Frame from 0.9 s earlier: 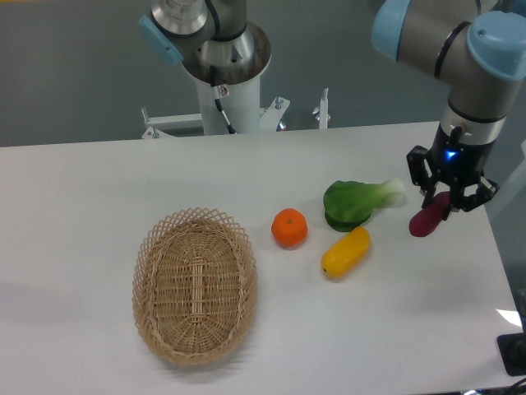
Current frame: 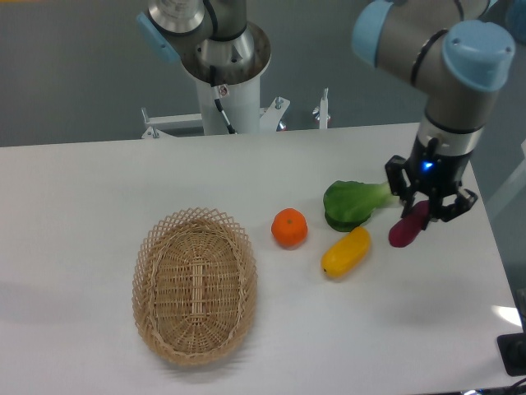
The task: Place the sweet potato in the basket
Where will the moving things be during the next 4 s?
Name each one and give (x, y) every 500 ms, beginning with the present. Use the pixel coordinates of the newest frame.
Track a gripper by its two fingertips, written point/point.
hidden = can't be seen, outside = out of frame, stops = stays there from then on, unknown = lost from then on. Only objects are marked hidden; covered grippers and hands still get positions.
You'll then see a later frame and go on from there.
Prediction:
purple sweet potato: (410, 224) (355, 244) (284, 271) (221, 273) (209, 271) (203, 270) (205, 273) stops
gripper: (423, 239)/(405, 229) (367, 259)/(349, 250) (299, 281)/(280, 274) (229, 286)/(215, 278) (211, 288)/(199, 279) (209, 286)/(197, 277) (220, 296)/(187, 271) (232, 306)/(195, 282) (300, 289)/(254, 271)

